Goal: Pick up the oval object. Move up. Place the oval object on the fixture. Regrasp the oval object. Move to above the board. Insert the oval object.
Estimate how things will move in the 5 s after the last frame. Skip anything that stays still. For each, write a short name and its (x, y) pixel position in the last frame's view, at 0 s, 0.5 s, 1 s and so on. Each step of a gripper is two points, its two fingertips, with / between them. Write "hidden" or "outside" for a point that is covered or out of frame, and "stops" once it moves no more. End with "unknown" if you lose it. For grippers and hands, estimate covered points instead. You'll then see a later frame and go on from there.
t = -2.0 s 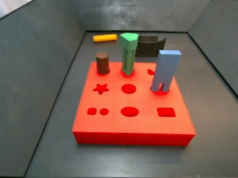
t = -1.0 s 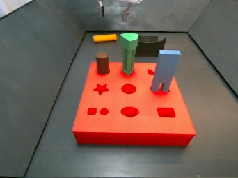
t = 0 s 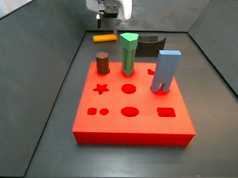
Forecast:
gripper: (115, 34)/(101, 29) (113, 38)/(101, 32) (115, 42)/(105, 35) (116, 44)/(108, 37) (115, 44)/(107, 37) (113, 44)/(107, 36) (114, 43)/(109, 35) stops

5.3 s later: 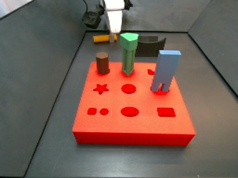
yellow oval peg: (105, 38) (105, 38) (106, 34) (106, 30) (106, 24) (106, 15) hidden hidden (119, 6) (133, 11) (146, 5)
gripper: (113, 42)/(111, 38) (113, 41)/(112, 37) (113, 42)/(111, 38) (113, 34)/(111, 30) (114, 27)/(112, 24) (114, 18)/(112, 15) (114, 6)/(111, 4) (116, 1)/outside (131, 9)/(124, 7) (144, 13)/(133, 12) (152, 7)/(141, 7)

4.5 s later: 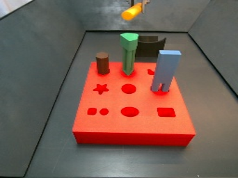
yellow oval peg: (133, 11) (146, 5) hidden hidden (148, 17) (147, 32) (147, 40) (146, 41) stops
gripper: (144, 13)/(133, 12) (152, 7)/(141, 7) (155, 2)/(144, 3) (154, 6)/(143, 6) (152, 25)/(142, 25) (151, 40)/(142, 40) (157, 45)/(136, 45) (160, 32)/(138, 32) (163, 19)/(140, 19) (168, 6)/(142, 5) (171, 2)/outside

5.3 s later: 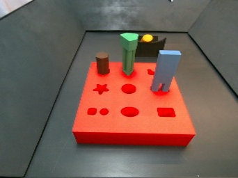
yellow oval peg: (145, 42) (145, 42) (145, 42) (145, 42) (145, 42) (145, 42) (145, 42) (145, 41) (144, 27) (143, 10) (141, 0)
gripper: (170, 2)/outside (169, 1)/outside outside outside outside (160, 17)/(136, 17) (157, 32)/(136, 33) (153, 40)/(140, 40) (150, 27)/(140, 28) (148, 9)/(137, 9) outside

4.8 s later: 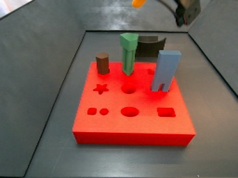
yellow oval peg: (141, 0) hidden hidden hidden hidden hidden (129, 34) (127, 62) (126, 89) (132, 92) (132, 93)
gripper: outside outside outside outside outside outside (147, 11)/(120, 10) (140, 58)/(116, 57) (138, 83)/(117, 82) (143, 86)/(123, 86) (143, 87)/(123, 87)

